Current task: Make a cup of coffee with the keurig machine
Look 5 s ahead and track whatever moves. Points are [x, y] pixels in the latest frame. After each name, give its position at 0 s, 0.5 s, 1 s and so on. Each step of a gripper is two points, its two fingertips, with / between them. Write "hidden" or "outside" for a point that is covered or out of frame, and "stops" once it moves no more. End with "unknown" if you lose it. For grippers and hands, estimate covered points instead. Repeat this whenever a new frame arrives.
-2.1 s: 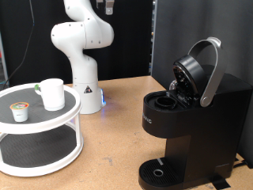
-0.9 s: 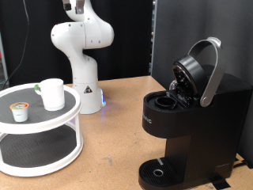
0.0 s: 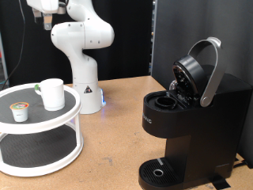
white two-finger robot gripper: [48, 29]/[39, 23] [29, 33]/[21, 28] [16, 46]/[10, 39] [15, 50]/[10, 43] [16, 52]/[11, 45] [17, 57]/[13, 49] [20, 64]/[15, 56] [22, 73]/[18, 64] [22, 86]/[20, 76] [15, 97]/[16, 86] [16, 105]/[17, 94]

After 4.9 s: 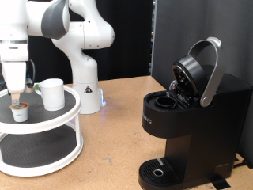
white coffee pod with orange rim: [20, 112] [20, 112] [20, 112] [20, 112] [20, 112] [19, 111] [18, 107] [16, 91] [25, 82] [42, 76] [58, 70]
white two-finger robot gripper: [16, 105]/[17, 94] [16, 106]/[16, 94] [20, 108]/[20, 97] [25, 112]/[23, 101] [24, 115]/[22, 106] [23, 115]/[21, 108] [21, 110]/[20, 104] [19, 94]/[18, 89] [28, 84]/[26, 79] [45, 77]/[43, 73] [60, 71]/[58, 68]

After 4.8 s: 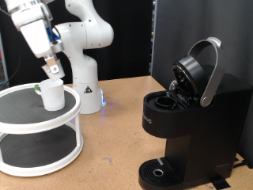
white coffee pod with orange rim: [53, 71] [65, 70] [93, 66] [115, 69] [126, 76] [134, 73] [142, 70] [148, 70] [148, 77] [156, 85] [161, 89]
white two-finger robot gripper: [56, 72]/[53, 68] [66, 70]/[66, 67] [96, 66]/[94, 63] [121, 69]/[115, 65] [132, 76]/[125, 72] [141, 73]/[132, 69] [150, 70]/[140, 67] [156, 69]/[146, 66] [157, 78]/[147, 74] [166, 86]/[155, 81] [171, 90]/[160, 85]

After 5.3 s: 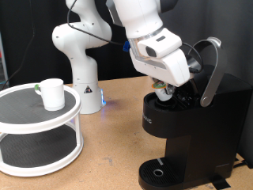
white coffee pod with orange rim: [162, 91] [164, 97] [165, 98] [166, 102] stops
white two-finger robot gripper: [172, 92]/[161, 87] [173, 99]/[163, 94] [175, 101]/[163, 94] [180, 104]/[159, 92] [182, 99]/[161, 89] [179, 85]/[158, 77] [174, 71]/[153, 65] [169, 57]/[148, 53] [160, 36]/[141, 35] [154, 30]/[137, 30] [169, 30]/[152, 29]

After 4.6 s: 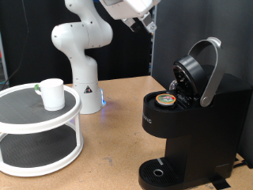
black Keurig lid with silver handle: [198, 72] [198, 72] [198, 72] [198, 72] [198, 72] [198, 72] [198, 72] [198, 72] [194, 72] [188, 75] [183, 79]
white two-finger robot gripper: [153, 30]/[137, 30] [174, 29]/[156, 29] [195, 29]/[176, 28] [208, 28]/[193, 27] [212, 29]/[206, 29] [218, 33]/[216, 33] [222, 37]/[220, 37] [218, 39]/[216, 39] [208, 38]/[205, 38] [193, 40]/[190, 40] [178, 48]/[175, 48]

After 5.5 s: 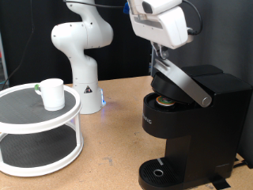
black Keurig lid with silver handle: [179, 84] [176, 92] [175, 95] stops
white two-finger robot gripper: [165, 58]/[162, 58] [148, 81]/[145, 81] [138, 103]/[135, 102] [135, 108]/[132, 107] [132, 98]/[130, 98] [131, 87]/[129, 86] [125, 79]/[123, 79] [115, 75]/[113, 74] [106, 70]/[104, 69] [97, 69]/[96, 68] [88, 70]/[89, 67]

